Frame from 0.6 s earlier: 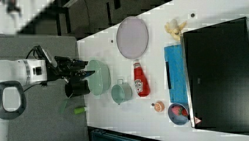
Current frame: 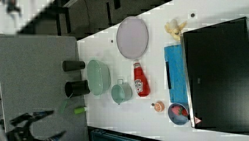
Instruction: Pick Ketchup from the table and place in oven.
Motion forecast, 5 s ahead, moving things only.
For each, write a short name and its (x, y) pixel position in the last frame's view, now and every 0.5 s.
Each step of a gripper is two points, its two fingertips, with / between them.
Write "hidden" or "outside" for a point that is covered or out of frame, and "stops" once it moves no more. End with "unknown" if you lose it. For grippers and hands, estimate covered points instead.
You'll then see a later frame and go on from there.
red ketchup bottle: (141, 80) (141, 80) (141, 80) (141, 80) (139, 78) (137, 76) (123, 78) (110, 79) (124, 76) (151, 78) (179, 79)
robot gripper: (65, 132)/(54, 112) (89, 115)/(80, 102) (113, 99)/(107, 92) (137, 82)/(134, 83) (141, 81)/(137, 82) (144, 80)/(139, 81) (132, 84)/(127, 85) (120, 86)/(115, 87) (134, 83)/(129, 84) (161, 85)/(155, 85) (187, 86)/(181, 86)

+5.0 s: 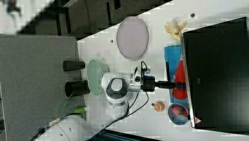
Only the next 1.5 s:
robot gripper: (189, 86)/(183, 86) (171, 82)/(164, 77) (153, 78)/(145, 69) (138, 74)/(128, 62)

